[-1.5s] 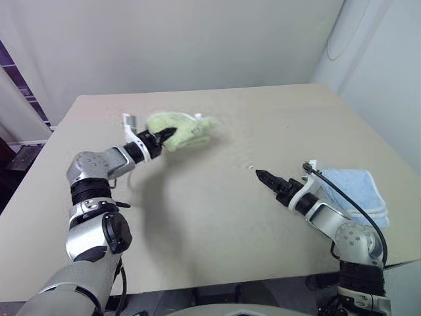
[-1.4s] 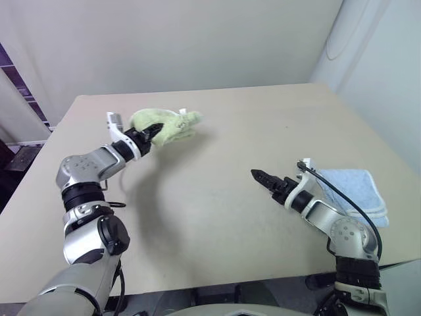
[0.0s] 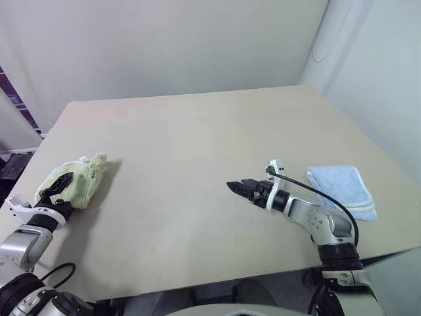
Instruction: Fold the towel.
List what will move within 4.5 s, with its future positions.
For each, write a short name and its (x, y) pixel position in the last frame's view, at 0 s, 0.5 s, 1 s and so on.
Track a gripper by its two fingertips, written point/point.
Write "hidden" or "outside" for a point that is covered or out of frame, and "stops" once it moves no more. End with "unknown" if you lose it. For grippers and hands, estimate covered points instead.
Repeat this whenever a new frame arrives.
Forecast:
left gripper: (73, 172)/(74, 177) (106, 193)/(105, 202) (145, 211)/(141, 208) (170, 199)/(165, 173) (186, 177)/(185, 151) (212, 193)/(210, 169) (219, 194)/(208, 171) (215, 194)/(200, 172) (207, 201)/(192, 180) (204, 203)/(189, 182)
right gripper: (226, 183)/(241, 180) (226, 185)/(240, 181) (230, 184)/(244, 178) (241, 186)/(257, 175) (251, 193)/(268, 179) (254, 194)/(273, 181) (256, 198)/(274, 185) (250, 194)/(268, 180) (245, 188)/(263, 175) (247, 186)/(265, 173)

